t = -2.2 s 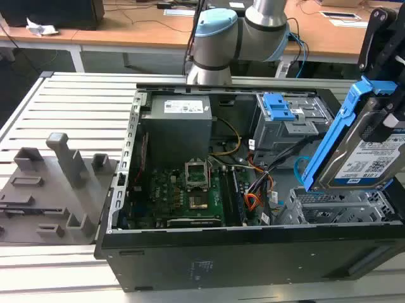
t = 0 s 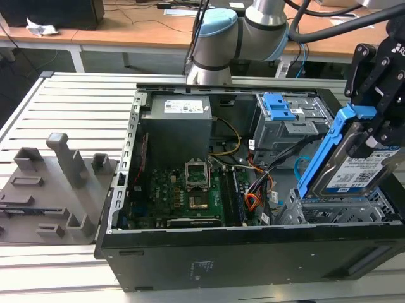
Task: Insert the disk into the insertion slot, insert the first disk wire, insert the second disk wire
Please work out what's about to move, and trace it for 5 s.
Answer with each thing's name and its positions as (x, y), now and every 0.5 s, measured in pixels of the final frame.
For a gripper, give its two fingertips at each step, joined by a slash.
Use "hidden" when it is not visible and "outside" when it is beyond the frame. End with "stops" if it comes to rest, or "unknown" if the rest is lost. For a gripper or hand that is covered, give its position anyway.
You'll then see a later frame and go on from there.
hard disk in blue caddy: (350, 155) (347, 157) (344, 161) (342, 167) (339, 172) (336, 178) (330, 192) (323, 209) stops
gripper: (346, 138)/(356, 154) (343, 140)/(353, 156) (340, 144)/(349, 159) (336, 150)/(344, 165) (332, 157)/(340, 172) (331, 158)/(339, 173) (330, 155)/(341, 175) (330, 156)/(340, 174) (334, 165)/(335, 166) (335, 165)/(335, 166) (332, 170)/(333, 171)

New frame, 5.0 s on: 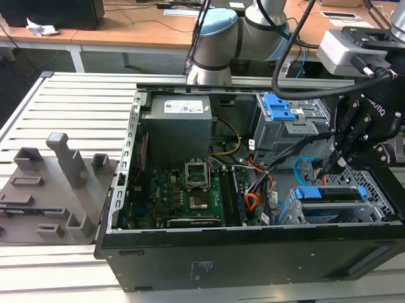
gripper: (332, 170)/(333, 171) (339, 175)/(339, 176) (339, 175)/(339, 176) (339, 175)/(339, 176) (338, 174)/(340, 178) (335, 168)/(343, 183) (338, 167)/(346, 181) (336, 159)/(344, 173) (331, 150)/(338, 162) (328, 145)/(335, 157) (326, 146)/(332, 158)

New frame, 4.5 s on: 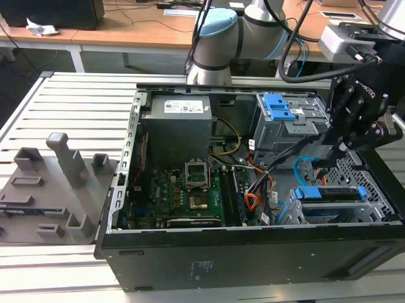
gripper: (328, 145)/(335, 157) (326, 146)/(332, 158) (326, 146)/(332, 158) (326, 146)/(332, 158) (324, 141)/(335, 162) (324, 140)/(336, 163) (324, 142)/(334, 165) (323, 147)/(332, 169) (321, 150)/(330, 173) (322, 153)/(329, 171) (324, 160)/(326, 165)

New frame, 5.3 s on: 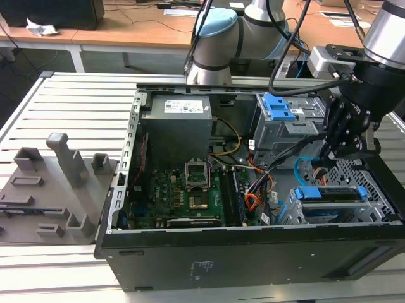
multicolored power wire with black connector: (322, 170) (324, 172) (325, 173) (326, 175) (328, 177) (328, 178) (329, 180) (333, 183) stops
gripper: (324, 161)/(326, 165) (326, 161)/(327, 165) (328, 162)/(330, 166) (331, 167)/(333, 171) (334, 173)/(336, 177) (335, 175)/(337, 179) (334, 178)/(336, 182) (340, 182)/(342, 187) stops

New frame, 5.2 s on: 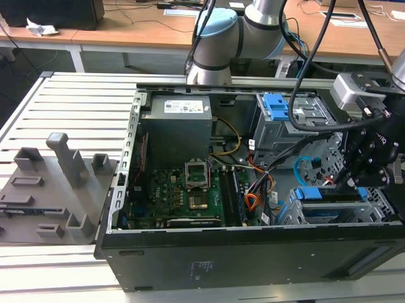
gripper: (342, 184)/(344, 189) (343, 186)/(345, 191) (344, 187)/(346, 192) (346, 188)/(348, 192) (345, 188)/(347, 192) (346, 186)/(348, 191) (345, 187)/(347, 192) (344, 188)/(346, 193) (343, 186)/(347, 195) (350, 176)/(355, 185) (358, 171)/(358, 172)

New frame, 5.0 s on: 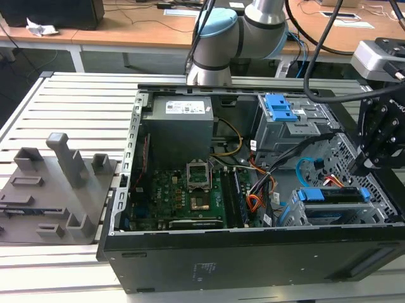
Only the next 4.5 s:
gripper: (358, 171)/(358, 172) (346, 172)/(346, 172) (341, 172)/(341, 172) (341, 172)/(341, 172) (338, 166)/(343, 178) (334, 159)/(340, 172) (330, 155)/(336, 167) (328, 156)/(337, 168) (314, 158)/(324, 170) (312, 161)/(322, 173)

